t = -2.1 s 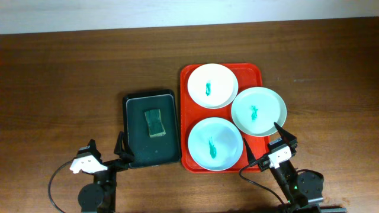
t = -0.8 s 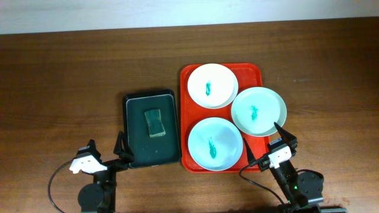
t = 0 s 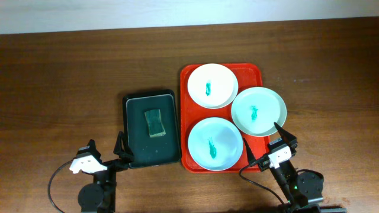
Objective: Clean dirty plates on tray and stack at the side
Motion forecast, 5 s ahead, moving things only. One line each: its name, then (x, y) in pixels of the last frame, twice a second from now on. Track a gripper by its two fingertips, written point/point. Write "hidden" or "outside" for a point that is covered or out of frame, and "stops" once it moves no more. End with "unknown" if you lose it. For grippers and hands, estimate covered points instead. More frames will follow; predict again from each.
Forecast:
green and yellow sponge: (155, 123) (155, 123) (155, 123) (155, 123) (155, 124) (155, 128) (156, 130) (157, 132) (161, 134) (181, 136) (201, 138)
robot's left gripper: (94, 141)/(120, 132) (103, 137)/(129, 133) (103, 128)/(131, 124) (114, 118)/(141, 108) (147, 127)/(162, 126) (150, 130)/(161, 129) (153, 122)/(153, 122) (145, 124)/(160, 123) (156, 132)/(156, 132) (158, 116)/(158, 116) (197, 119)/(197, 119)
robot's right gripper: (245, 138)/(273, 124) (242, 140)/(269, 124) (243, 145)/(271, 122) (237, 128)/(261, 113) (243, 144)/(261, 147) (242, 148)/(258, 151) (241, 147)/(258, 150) (238, 141)/(263, 147) (243, 148)/(254, 151) (238, 144)/(243, 145) (239, 144)/(239, 144)

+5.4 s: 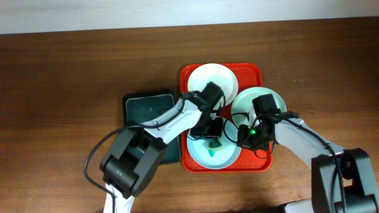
green and yellow sponge: (215, 140) (215, 143) (215, 148) (208, 146) (188, 132) (169, 124) (154, 129) (156, 130) (189, 125) (204, 126) (195, 134)
robot's left gripper: (216, 138)/(216, 138) (205, 140)/(205, 140) (226, 145)/(226, 145) (207, 147)/(207, 147) (188, 133)/(188, 133) (157, 111)/(157, 111) (152, 129)/(152, 129) (156, 123)/(156, 123) (178, 115)/(178, 115) (223, 139)/(223, 139) (197, 133)/(197, 133)

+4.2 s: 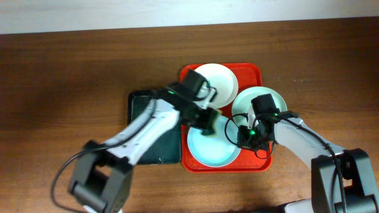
green and yellow sponge: (208, 122) (200, 130) (193, 137) (203, 135) (216, 135) (217, 148) (193, 136) (170, 114) (157, 123) (155, 126) (155, 126)
light blue plate: (214, 141) (214, 141) (214, 141) (214, 141) (214, 141) (215, 141) (214, 141) (214, 141) (215, 141) (214, 127) (176, 115)
robot's left gripper: (210, 123)/(210, 123) (220, 141)/(220, 141) (193, 136)/(193, 136) (183, 116)/(183, 116) (221, 133)/(221, 133) (222, 151)/(222, 151) (191, 137)/(191, 137) (167, 110)/(167, 110) (147, 128)/(169, 127) (127, 107)/(158, 103) (84, 116)/(118, 104)
robot's right gripper: (240, 145)/(240, 145) (240, 145)/(240, 145) (240, 145)/(240, 145) (240, 146)/(240, 146) (240, 146)/(240, 146) (240, 146)/(240, 146) (240, 146)/(240, 146) (240, 146)/(240, 146) (240, 146)/(241, 146) (246, 132)/(246, 132) (199, 103)/(200, 103)

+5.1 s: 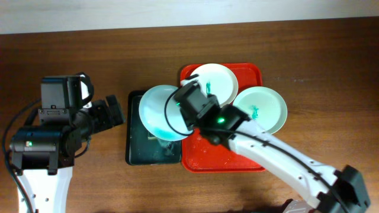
light blue plate: (167, 112) (165, 112) (163, 112) (162, 110) (161, 108) (159, 108) (163, 115) (218, 93) (314, 106) (326, 116) (317, 121)
robot's right gripper: (195, 104)/(196, 104) (187, 109)/(187, 109) (187, 109)/(187, 109) (185, 101)/(185, 101) (181, 104)/(181, 104) (180, 103)/(180, 103) (184, 107)/(184, 107) (238, 98)/(238, 98) (350, 126)/(350, 127) (332, 135)/(339, 144) (297, 108)/(309, 114)

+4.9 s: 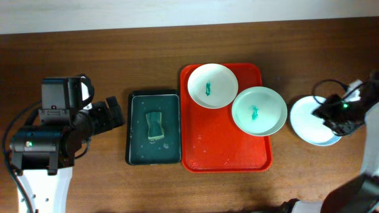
green and yellow sponge: (155, 126) (155, 126) (155, 126) (155, 126) (155, 126) (155, 126) (154, 129) (154, 133) (152, 137) (152, 140) (153, 136)
pale green plate: (259, 111) (259, 111) (258, 113) (235, 128) (223, 137) stops
robot's left gripper: (84, 120)/(118, 109) (84, 120)/(118, 109) (84, 120)/(118, 109) (84, 120)/(118, 109) (87, 121)/(121, 109) (140, 131)/(154, 129) (156, 137)/(156, 137) (143, 125)/(160, 125) (145, 132)/(157, 132) (149, 139)/(155, 139) (150, 128)/(159, 128)
robot's right gripper: (309, 112)/(320, 120) (285, 102)/(297, 105) (282, 118)/(283, 118) (255, 135)/(255, 135) (249, 131)/(257, 132) stops

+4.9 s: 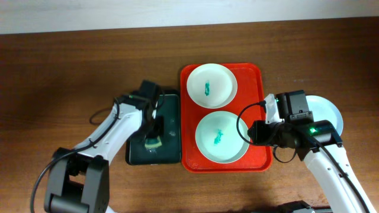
green and yellow sponge: (153, 137) (154, 135) (164, 129) (188, 117) (215, 128) (216, 134) (208, 129) (218, 140) (211, 139) (225, 139) (210, 136)
robot's left gripper: (151, 137)/(153, 136) (152, 130)/(161, 129) (155, 122)/(155, 122) (187, 111)/(187, 111) (223, 126)/(223, 126) (212, 134)/(212, 134) (218, 123)/(218, 123) (226, 141)/(226, 141) (196, 132)/(196, 132) (232, 135)/(232, 135) (211, 148)/(211, 148)
robot's right gripper: (248, 133)/(256, 133) (248, 133)/(257, 133) (246, 134)/(253, 134) (248, 137)/(250, 137) (246, 137)/(246, 137) (244, 139)/(244, 139) stops

